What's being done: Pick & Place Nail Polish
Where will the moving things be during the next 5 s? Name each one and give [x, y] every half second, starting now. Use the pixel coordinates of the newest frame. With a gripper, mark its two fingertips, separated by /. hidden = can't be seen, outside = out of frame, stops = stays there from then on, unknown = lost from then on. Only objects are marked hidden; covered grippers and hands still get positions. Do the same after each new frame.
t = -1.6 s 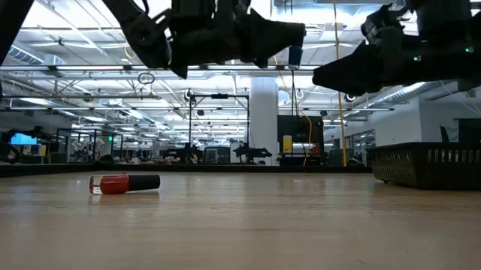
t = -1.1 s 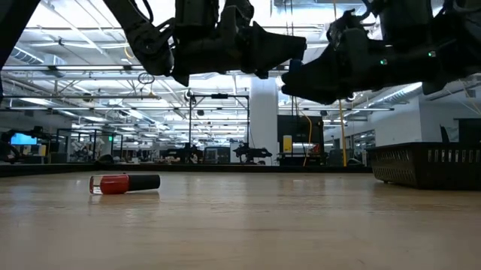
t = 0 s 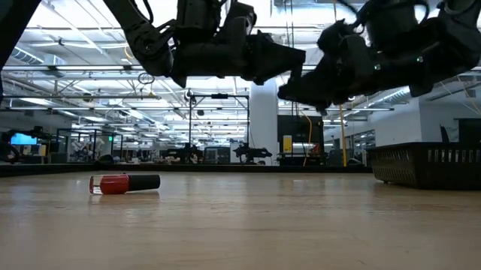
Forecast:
blue nail polish bottle: [295, 79] [358, 89] [410, 113] hidden hidden hidden hidden hidden hidden hidden hidden
red nail polish bottle: [125, 184] [125, 184] [125, 184] [125, 184] [125, 184] [125, 184] [125, 184] [125, 184] [125, 184] [120, 184] [187, 170]
robot's left gripper: [302, 59]/[302, 55] [292, 83]/[299, 76] [273, 125]/[282, 121] [274, 124]/[284, 117] [226, 123]/[227, 121] [157, 151]/[159, 149] [157, 164]/[164, 162] [148, 187]/[150, 188] [132, 206]/[131, 208] [113, 209]/[110, 211] [210, 178]/[209, 179]
robot's right gripper: [278, 88]/[277, 93] [331, 92]/[327, 98] [415, 135]/[413, 140] [406, 132]/[402, 138] [371, 87]/[365, 96] [368, 82]/[362, 92] [369, 82]/[361, 91] [368, 81]/[360, 89] [364, 73]/[357, 82] [364, 73]/[357, 82] [352, 88]/[350, 93]

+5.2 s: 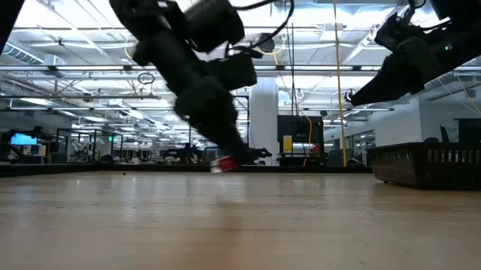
red nail polish bottle: [233, 161] [293, 74] [306, 66] [308, 63] [309, 65] [318, 77] [325, 91] hidden hidden hidden hidden
robot's left gripper: [246, 159]/[246, 160] [299, 58]/[298, 56] [311, 54]/[311, 52] [312, 51]/[312, 49] [313, 56]/[312, 54] [316, 61]/[316, 58] [290, 75]/[298, 74] [270, 117]/[279, 116] [263, 115]/[272, 114] [229, 69]/[231, 60] [169, 55]/[170, 44]
robot's right gripper: [350, 100]/[350, 103] [342, 108]/[344, 111] [327, 97]/[328, 103] [290, 75]/[291, 92] [284, 70]/[285, 81] [287, 76]/[286, 82] [335, 107]/[334, 113] [416, 140]/[416, 146] [416, 136]/[417, 152] [427, 42]/[410, 83] outside/[390, 29]

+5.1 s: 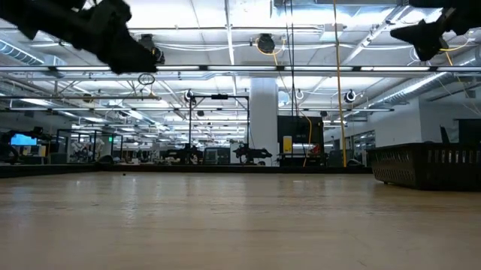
robot's left gripper: [160, 67]/[160, 58] [145, 89]/[147, 79] [142, 94]/[145, 84] stops
robot's right gripper: [409, 3]/[391, 33] [402, 18]/[391, 43] [390, 25]/[379, 47] [381, 27]/[370, 49] [376, 57]/[367, 73] stops

